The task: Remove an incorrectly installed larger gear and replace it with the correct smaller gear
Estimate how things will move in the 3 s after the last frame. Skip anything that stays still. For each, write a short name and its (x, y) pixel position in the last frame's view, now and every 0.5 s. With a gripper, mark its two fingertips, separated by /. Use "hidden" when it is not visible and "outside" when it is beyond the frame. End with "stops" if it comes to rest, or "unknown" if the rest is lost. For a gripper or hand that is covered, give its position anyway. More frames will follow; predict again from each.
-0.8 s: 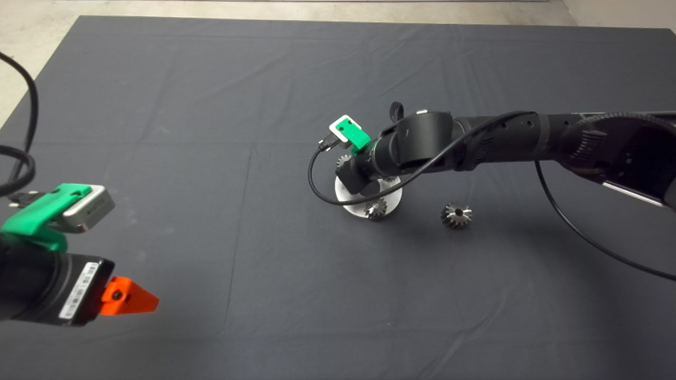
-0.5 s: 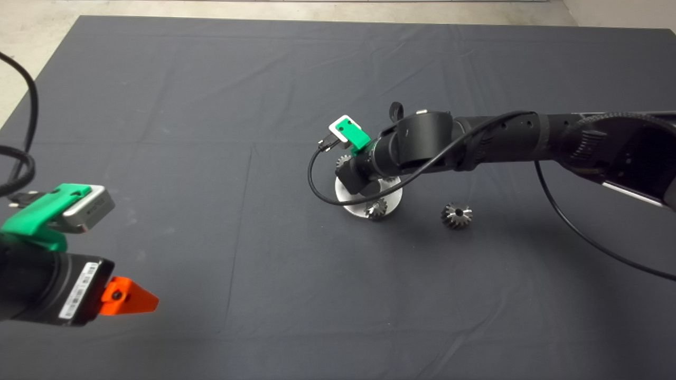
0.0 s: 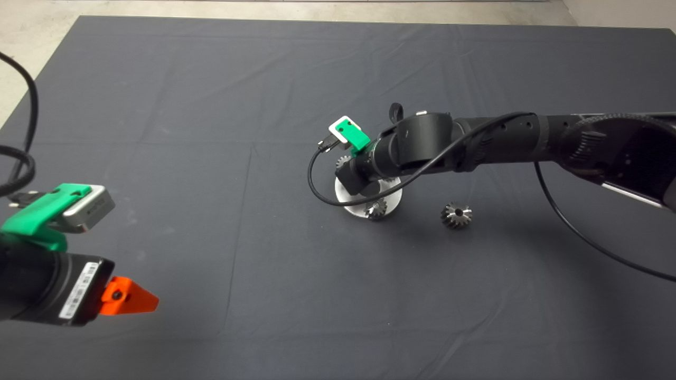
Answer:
robot's right gripper: (343, 176)/(355, 166) (342, 177)/(354, 168) (342, 179)/(354, 170) (341, 179)/(354, 169) (342, 180)/(357, 168) (370, 153)/(390, 138) (439, 207)/(466, 190)

